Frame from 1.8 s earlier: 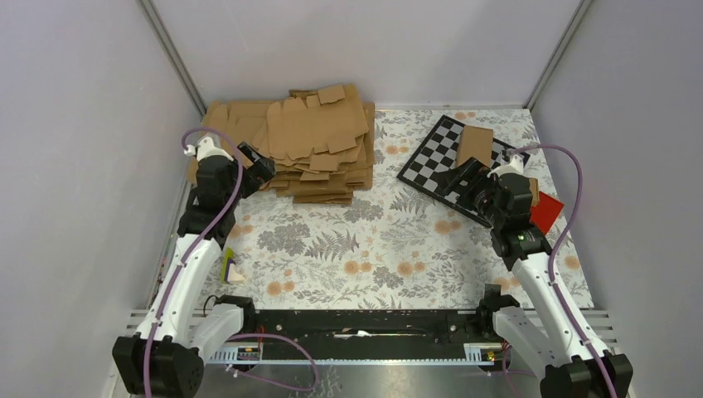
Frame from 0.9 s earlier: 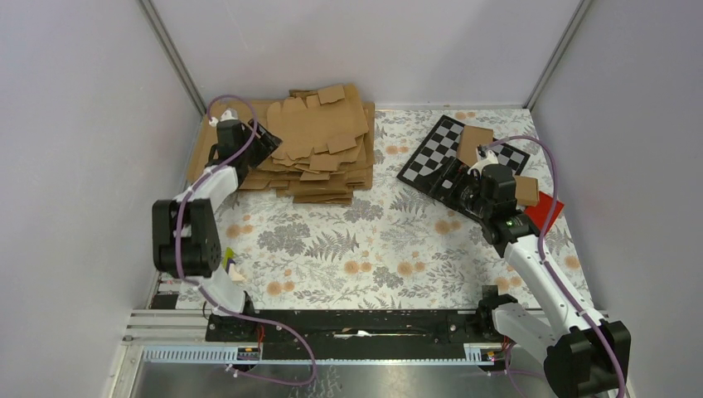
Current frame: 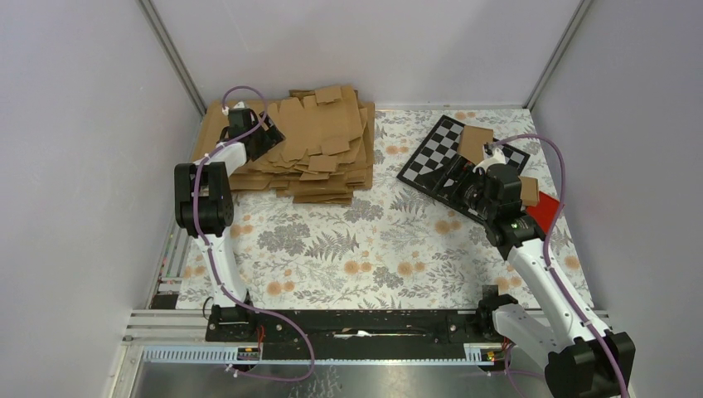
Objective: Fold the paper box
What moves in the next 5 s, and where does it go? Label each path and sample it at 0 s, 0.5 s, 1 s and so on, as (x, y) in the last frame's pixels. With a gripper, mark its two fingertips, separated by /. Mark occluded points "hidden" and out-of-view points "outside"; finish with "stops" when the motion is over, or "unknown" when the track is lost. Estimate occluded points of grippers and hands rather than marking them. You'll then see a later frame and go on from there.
brown cardboard box blank: (313, 123) (309, 125) (309, 125) (312, 124) (320, 125) (342, 132) (361, 155) (369, 187) (378, 218) (382, 225) (384, 223)
robot's left gripper: (265, 150)/(282, 137) (256, 150)/(276, 135) (259, 152)/(272, 142) (269, 149)/(271, 147) (273, 145)/(273, 145) (314, 140)/(314, 140) (324, 171)/(324, 171) (320, 198)/(320, 198) (330, 210)/(332, 209) (333, 222)/(346, 217) (352, 222)/(354, 222)
robot's right gripper: (420, 177)/(441, 188) (420, 177)/(441, 188) (422, 176)/(443, 187) (422, 176)/(443, 187) (422, 179)/(442, 190) (416, 181)/(436, 191) (415, 187)/(435, 200) (422, 203)/(444, 216) (420, 239)/(442, 251) (420, 240)/(435, 247) (422, 236)/(429, 239)

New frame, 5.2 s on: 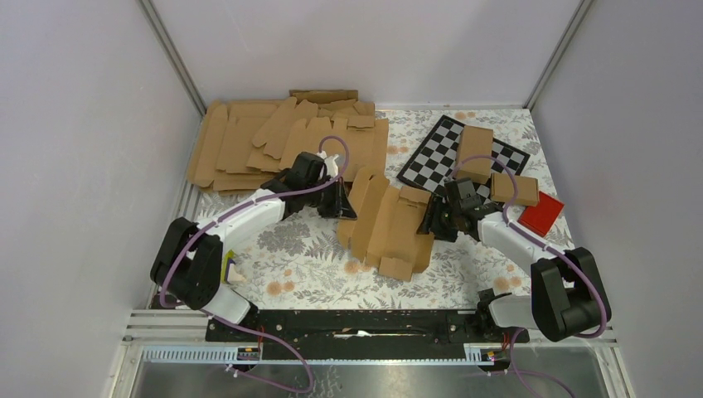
brown cardboard box blank: (386, 222) (382, 217) (376, 205) (366, 194) (366, 199) (376, 213) (377, 214) (383, 205) (389, 217) (390, 212) (391, 211)
robot's left gripper: (356, 217)/(356, 217) (353, 214)/(353, 214) (340, 203)/(340, 203) (333, 196)/(333, 196) (334, 205)/(335, 205) (341, 213)/(342, 213) (346, 214)/(346, 214) (359, 211)/(359, 211) (363, 224)/(363, 224) (360, 220)/(361, 220) (358, 218)/(358, 218)
robot's right gripper: (418, 232)/(432, 236) (409, 231)/(427, 235) (416, 204)/(442, 208) (422, 202)/(446, 210) (415, 201)/(437, 210) (407, 216)/(429, 224) (408, 217)/(413, 219) (408, 205)/(418, 205) (400, 236)/(422, 236) (395, 249)/(420, 245) (405, 239)/(430, 240)

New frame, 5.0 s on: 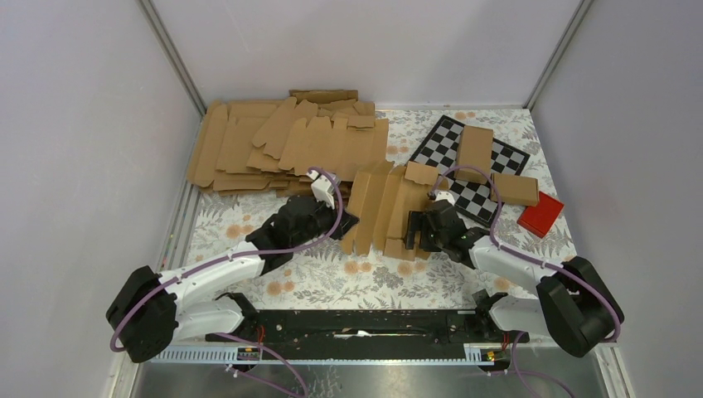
robot's right gripper: (405, 240)/(431, 241) (411, 237)/(439, 240) (399, 244)/(426, 242) (391, 253)/(417, 246) (398, 238)/(427, 235) (400, 225)/(429, 223) (404, 208)/(432, 211) (410, 215)/(437, 218) (417, 226)/(444, 231) (409, 237)/(435, 241) (396, 244)/(423, 243)

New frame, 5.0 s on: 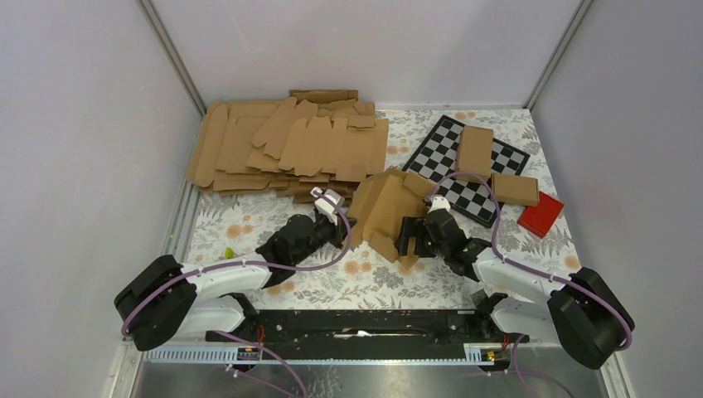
brown cardboard box blank: (390, 213) (390, 211) (389, 209) (386, 215) (384, 225) (385, 229) (388, 230) (390, 218) (388, 207) (382, 199) (382, 199)
robot's left gripper: (356, 219)/(356, 219) (359, 220)/(359, 220) (357, 217)/(357, 217) (346, 210)/(358, 215) (348, 195)/(352, 196) (348, 211)/(359, 212) (355, 213)/(355, 213) (356, 200)/(356, 200) (351, 198)/(351, 198) stops
robot's right gripper: (396, 244)/(423, 243) (392, 237)/(417, 232) (405, 224)/(425, 222) (421, 218)/(423, 218) (421, 218)/(421, 217) (426, 217)/(427, 217) (423, 219)/(431, 217) (412, 228)/(440, 225) (419, 206)/(448, 206) (413, 219)/(439, 219) (407, 214)/(433, 216)

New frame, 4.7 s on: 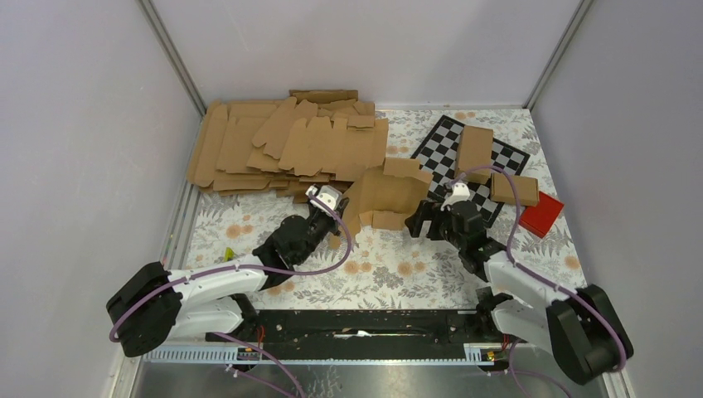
robot's right gripper: (407, 220)/(432, 220) (407, 210)/(432, 213) (393, 220)/(418, 216) (382, 226)/(406, 219) (383, 229)/(408, 221) (384, 231)/(409, 222) (386, 244)/(411, 234) (382, 239)/(408, 231) (389, 232)/(414, 227) (397, 236)/(421, 234) (404, 230)/(421, 229)

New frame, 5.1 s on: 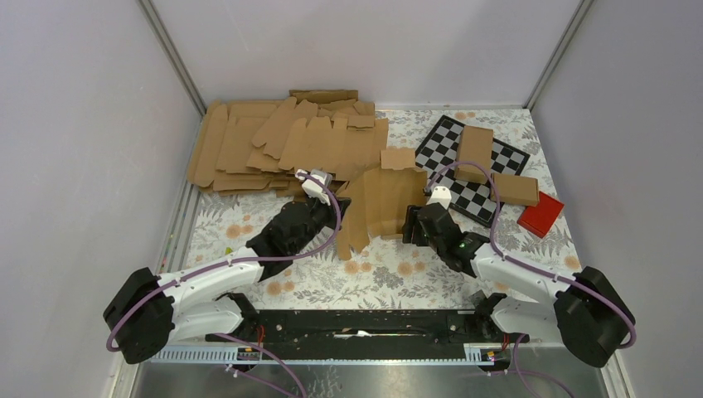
robot's right gripper: (403, 228)/(422, 228) (401, 239)/(413, 238) (402, 243)/(415, 243) (415, 226)/(438, 228) (415, 217)/(439, 222) (410, 223)/(428, 228) (417, 226)/(417, 226) (414, 223)/(414, 223) (409, 222)/(409, 222) stops

